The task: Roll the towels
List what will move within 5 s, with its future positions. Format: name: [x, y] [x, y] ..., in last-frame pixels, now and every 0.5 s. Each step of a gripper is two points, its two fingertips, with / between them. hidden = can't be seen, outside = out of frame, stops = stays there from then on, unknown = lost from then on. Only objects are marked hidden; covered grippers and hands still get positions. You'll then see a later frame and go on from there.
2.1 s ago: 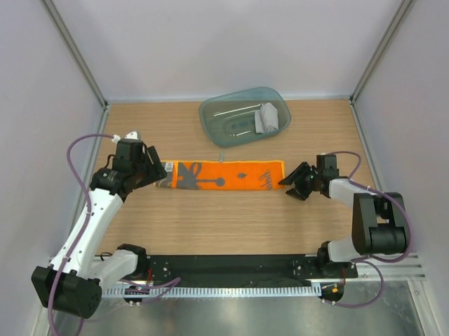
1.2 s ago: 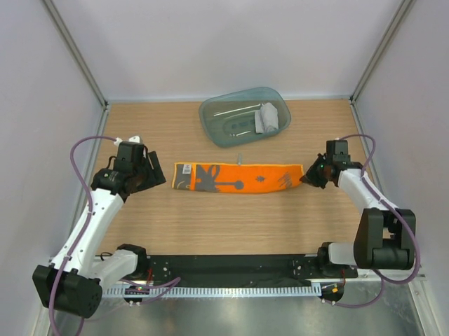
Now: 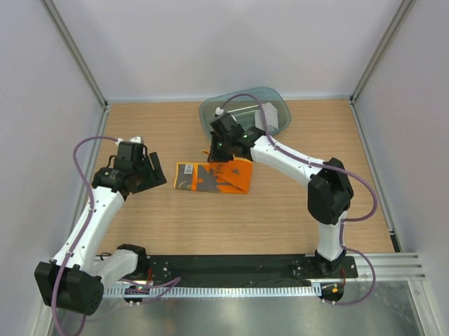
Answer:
orange patterned towel: [217, 176] [211, 177] [210, 177] [210, 177] [210, 177] [210, 177] [223, 187] [232, 195] [236, 199] stops
robot's left gripper: [149, 186]/[165, 180] [149, 186]/[165, 180] [149, 186]/[165, 180] [147, 186]/[164, 180] [149, 186]/[165, 181] [149, 187]/[165, 181] [173, 183]/[188, 180] [201, 185]/[214, 184] [214, 186]/[218, 185] [215, 182]/[215, 182] [198, 182]/[206, 182]
robot's right gripper: [210, 160]/[210, 160] [195, 167]/[196, 167] [180, 186]/[187, 186] [172, 174]/[191, 173] [241, 164]/[256, 168] [238, 181]/[244, 183] [251, 195]/[251, 196] [266, 208]/[267, 208] stops

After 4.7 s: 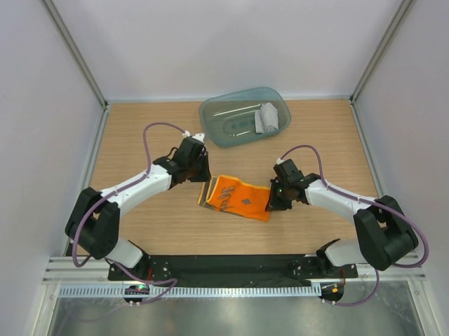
robot's left gripper: [208, 177]/[211, 177] [205, 183]/[211, 183] [215, 190]/[221, 191] [214, 187]/[216, 187] [204, 183]/[209, 183] [213, 186]/[218, 187] [210, 200]/[214, 200] [209, 198]/[213, 199] [214, 182]/[225, 184] [259, 215]/[267, 221] [258, 219]/[266, 225]
robot's right gripper: [267, 209]/[268, 209] [267, 211]/[268, 211] [267, 211]/[267, 211] [267, 211]/[267, 212] [261, 209]/[272, 211] [262, 188]/[262, 188] [270, 189]/[270, 189] [269, 190]/[269, 190] [281, 162]/[296, 168] [303, 166]/[319, 174] [304, 171]/[319, 179]

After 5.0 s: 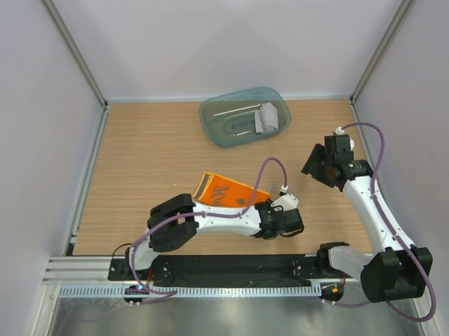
orange patterned towel: [232, 197] [232, 197] [230, 196] [229, 196] [231, 197] [230, 197] [227, 198] [222, 195] stops
robot's left gripper: [258, 219]/[265, 225] [257, 220]/[262, 223] [255, 220]/[255, 220] [254, 219]/[254, 220] [254, 215]/[254, 216] [252, 217]/[252, 217] [235, 213]/[235, 213] [225, 211]/[225, 211] [222, 214]/[222, 214] [223, 213]/[223, 213] [219, 214]/[219, 214]
robot's right gripper: [304, 171]/[319, 179] [303, 171]/[318, 179] [277, 194]/[291, 203] [258, 197]/[269, 205] [264, 198]/[265, 199] [269, 181]/[281, 188] [276, 173]/[288, 178] [252, 184]/[253, 184] [237, 195]/[237, 195] stops

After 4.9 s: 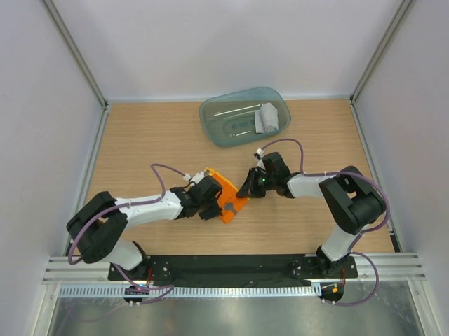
orange patterned towel: [220, 195] [220, 195] [220, 195] [219, 194] [218, 193] [220, 194] [228, 198] [240, 206] [241, 202] [239, 198] [236, 199]
robot's left gripper: [220, 214]/[220, 214] [200, 224]/[205, 222] [203, 208]/[208, 208] [227, 210]/[234, 214] [223, 214]/[232, 218] [227, 216]/[229, 217] [237, 220]/[240, 221] [249, 225]/[251, 225] [250, 214]/[252, 214] [250, 209]/[251, 208] [246, 213]/[248, 212]
robot's right gripper: [238, 195]/[238, 195] [238, 195]/[238, 195] [238, 195]/[238, 195] [239, 195]/[239, 195] [239, 194]/[239, 194] [232, 182]/[233, 182] [258, 162]/[262, 163] [270, 169]/[279, 172] [269, 178]/[277, 181] [260, 194]/[267, 197] [253, 193]/[256, 195]

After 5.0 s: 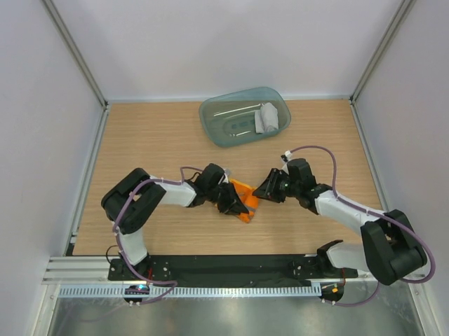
orange patterned towel: [236, 199] [235, 197] [232, 196] [231, 193] [231, 193] [231, 192] [229, 189] stops
robot's left gripper: [246, 213]/[248, 212] [245, 212]/[246, 211] [238, 211]/[240, 210] [218, 214]/[224, 213] [229, 205]/[236, 207] [239, 209]/[246, 213] [234, 204]/[242, 208] [233, 203]/[241, 208] [229, 209]/[237, 214] [228, 214]/[236, 220] [236, 200]/[247, 208]
robot's right gripper: [253, 193]/[257, 195] [248, 196]/[249, 197] [244, 194]/[245, 194] [243, 192]/[245, 193] [244, 191]/[245, 192] [243, 191]/[245, 192] [242, 189]/[243, 190] [242, 189]/[243, 190] stops

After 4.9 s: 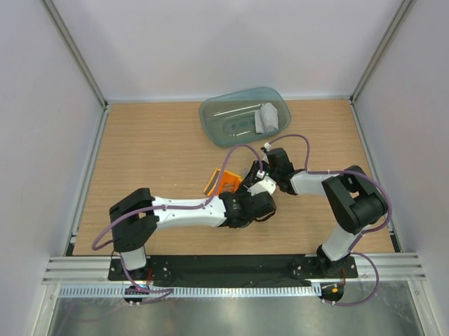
orange patterned towel: [227, 186] [227, 186] [228, 186] [232, 189] [237, 194] [240, 199] [240, 200] [239, 200] [238, 201] [235, 202] [232, 203]
robot's left gripper: [236, 200]/[248, 209] [232, 201]/[243, 208] [239, 203]/[242, 204] [240, 202]/[243, 203] [244, 206]/[246, 207] [247, 211]/[249, 211] [246, 212]/[249, 212] [233, 202]/[247, 206] [247, 208]/[261, 218] [243, 211]/[253, 218] [241, 214]/[242, 215]
robot's right gripper: [240, 186]/[243, 187] [240, 186]/[243, 187] [241, 186]/[244, 187] [247, 182]/[256, 185] [261, 176]/[274, 181] [253, 199]/[267, 206] [249, 199]/[251, 199] [250, 197]/[252, 198] [251, 200]/[253, 201] [248, 202]/[251, 202] [245, 202]/[250, 203]

